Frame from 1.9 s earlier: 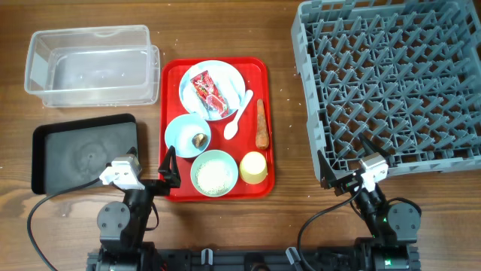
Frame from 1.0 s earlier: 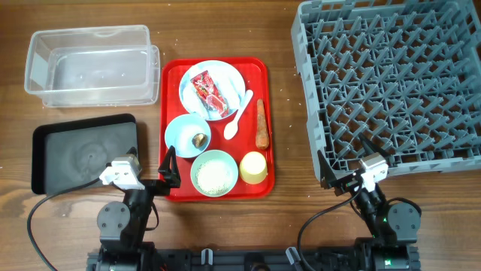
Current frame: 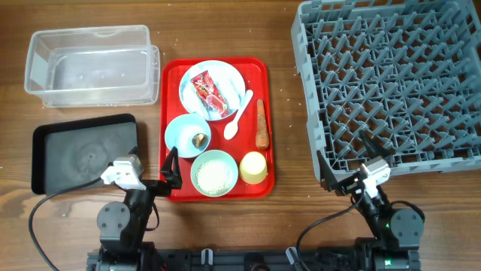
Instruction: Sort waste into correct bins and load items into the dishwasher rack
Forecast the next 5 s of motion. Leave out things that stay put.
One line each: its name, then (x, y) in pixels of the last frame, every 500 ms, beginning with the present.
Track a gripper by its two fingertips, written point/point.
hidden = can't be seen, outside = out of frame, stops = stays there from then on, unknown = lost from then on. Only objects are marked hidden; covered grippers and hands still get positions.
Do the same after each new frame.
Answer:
red wrapper: (210, 93) (210, 93) (210, 93) (210, 93) (211, 94) (213, 96) (206, 95) (143, 83) (112, 80) hidden hidden
white napkin: (211, 92) (211, 92) (211, 92) (211, 92) (212, 92) (214, 94) (205, 93) (140, 80) (106, 68) hidden hidden
light blue plate: (212, 90) (212, 90) (212, 90) (212, 90) (213, 90) (218, 89) (224, 88) stops
white plastic spoon: (238, 116) (238, 116) (238, 116) (238, 116) (238, 116) (242, 118) (248, 120) stops
robot's left gripper: (138, 148)/(173, 148) (129, 136)/(168, 134) (129, 104)/(169, 93) (164, 59)/(200, 52) (185, 92)/(217, 80) (207, 89)/(208, 89) (204, 73)/(204, 73) (97, 43)/(97, 43) (86, 74)/(108, 49) (101, 70)/(135, 51) (177, 107)/(219, 99)
robot's right gripper: (318, 151)/(357, 131) (315, 154)/(354, 127) (320, 108)/(357, 83) (316, 99)/(350, 82) (317, 107)/(351, 92) (314, 108)/(347, 95) stops

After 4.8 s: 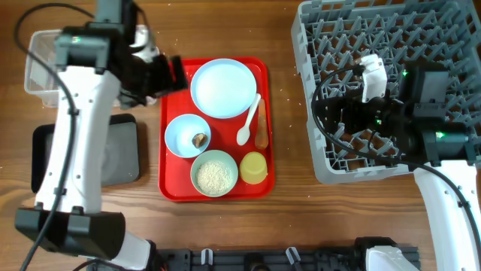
light blue bowl: (188, 135) (188, 135) (188, 135) (188, 135) (188, 135) (188, 135) (187, 133) (185, 123) (155, 132) (119, 143) (96, 150)
brown food scrap: (199, 140) (199, 140) (199, 140) (199, 140) (199, 140) (199, 140) (199, 139) (195, 131) (153, 139) (114, 150) (95, 161)
robot's left gripper: (151, 99)/(191, 86) (194, 112)/(238, 108) (195, 112)/(238, 108) (198, 111)/(240, 108) (201, 131)/(233, 132) (210, 126)/(225, 126) (206, 132)/(210, 132) (207, 125)/(207, 125) (176, 119)/(176, 119) (136, 123)/(136, 123) (90, 143)/(90, 143)

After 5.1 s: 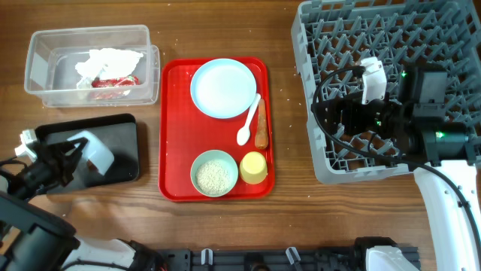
light blue bowl: (92, 151) (70, 133) (73, 119) (150, 108) (176, 105) (182, 109) (182, 116) (182, 122) (182, 125) stops
brown food scrap: (92, 163) (77, 153) (79, 157) stops
robot's left gripper: (87, 139)/(87, 139) (61, 125)/(61, 125) (67, 108)/(67, 108) (178, 92)/(178, 92) (208, 106)/(208, 106) (208, 103)/(208, 103) (193, 126)/(212, 127) (198, 142)/(222, 146) (214, 173)/(236, 177) (217, 185)/(233, 189) (224, 186)/(225, 186)

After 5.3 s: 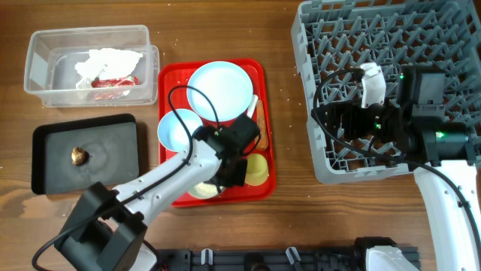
green bowl: (204, 176) (170, 150) (111, 131) (99, 131) (95, 129) (98, 123) (107, 110) (159, 145) (199, 166) (200, 171) (200, 171)
white rice: (204, 181) (169, 155) (108, 136) (98, 153) (96, 163) stops
robot's left gripper: (228, 181)/(228, 181) (191, 139)/(191, 139) (113, 111)/(113, 111) (94, 126)/(94, 126) (84, 118)/(84, 118) (83, 117)/(83, 117) (96, 95)/(96, 95) (184, 139)/(184, 139) (222, 170)/(222, 170) (215, 166)/(232, 168) (225, 138)/(260, 146)

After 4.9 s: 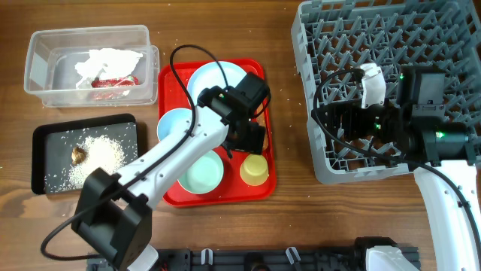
yellow cup: (254, 169) (254, 169) (254, 169) (254, 169) (254, 169) (254, 169) (254, 169) (254, 169) (258, 160) (283, 146) (329, 144)
robot's left gripper: (222, 142)/(255, 147) (242, 152)/(276, 170) (239, 158)/(270, 175) (242, 161)/(271, 176) (172, 123)/(210, 113) (116, 124)/(149, 99) (106, 131)/(137, 103) stops
robot's right gripper: (313, 113)/(345, 106) (313, 113)/(345, 107) (313, 113)/(345, 107) (313, 113)/(345, 107) (297, 117)/(325, 114) (243, 166)/(276, 156) (240, 168)/(270, 157) (242, 170)/(268, 162) (246, 170)/(267, 164) (305, 120)/(331, 120) (345, 124)/(371, 129)

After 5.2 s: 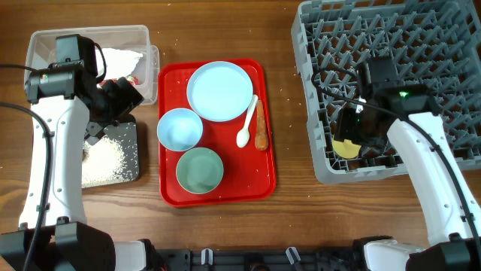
light blue plate: (219, 91) (219, 91) (219, 91) (219, 91) (219, 91) (217, 91) (220, 90) (253, 71) (290, 42) hidden (423, 32)
robot's left gripper: (105, 131)/(136, 103) (105, 131)/(136, 104) (105, 136)/(138, 110) (113, 126)/(149, 106) (123, 121)/(160, 104) stops
robot's right gripper: (340, 134)/(365, 139) (334, 113)/(375, 120) (295, 93)/(332, 92) (255, 87)/(288, 85) (241, 82)/(256, 84) (241, 92)/(250, 94) (245, 94)/(246, 94) (281, 71)/(281, 71) (378, 32)/(378, 32) (478, 18)/(479, 18) (451, 25)/(452, 25)

